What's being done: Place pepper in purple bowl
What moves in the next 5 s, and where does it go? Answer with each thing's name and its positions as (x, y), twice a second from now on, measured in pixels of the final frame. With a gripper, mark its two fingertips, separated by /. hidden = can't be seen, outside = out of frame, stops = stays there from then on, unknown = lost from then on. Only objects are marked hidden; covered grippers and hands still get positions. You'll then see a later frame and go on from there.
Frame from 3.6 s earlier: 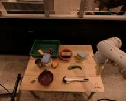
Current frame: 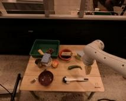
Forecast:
robot's right gripper: (88, 74)/(82, 61) (86, 73)/(81, 60) (85, 73)/(79, 61) (84, 73)/(78, 61) (83, 74)/(77, 62) (82, 74)/(77, 62) (82, 75)/(77, 63) (82, 75)/(77, 64) (81, 75)/(77, 64) (81, 76)/(77, 65) (81, 77)/(77, 65)

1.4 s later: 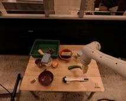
robot's right gripper: (84, 73)/(79, 61) (83, 74)/(78, 62) (82, 74)/(77, 62) (82, 74)/(77, 63) (82, 75)/(77, 63) (82, 75)/(77, 64) (81, 76)/(77, 64) (81, 76)/(77, 65) (81, 76)/(77, 65) (79, 76)/(75, 64) (78, 75)/(74, 64)

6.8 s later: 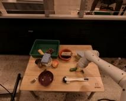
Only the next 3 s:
green pepper: (77, 70) (78, 68) (76, 67) (74, 66) (72, 65) (70, 64) (68, 63)
robot's right gripper: (77, 70)/(77, 69) (78, 68)/(78, 67) (79, 66)/(79, 65) (80, 64)/(79, 64) (76, 63)/(76, 63) (73, 63)/(72, 62) (71, 63)/(70, 62)

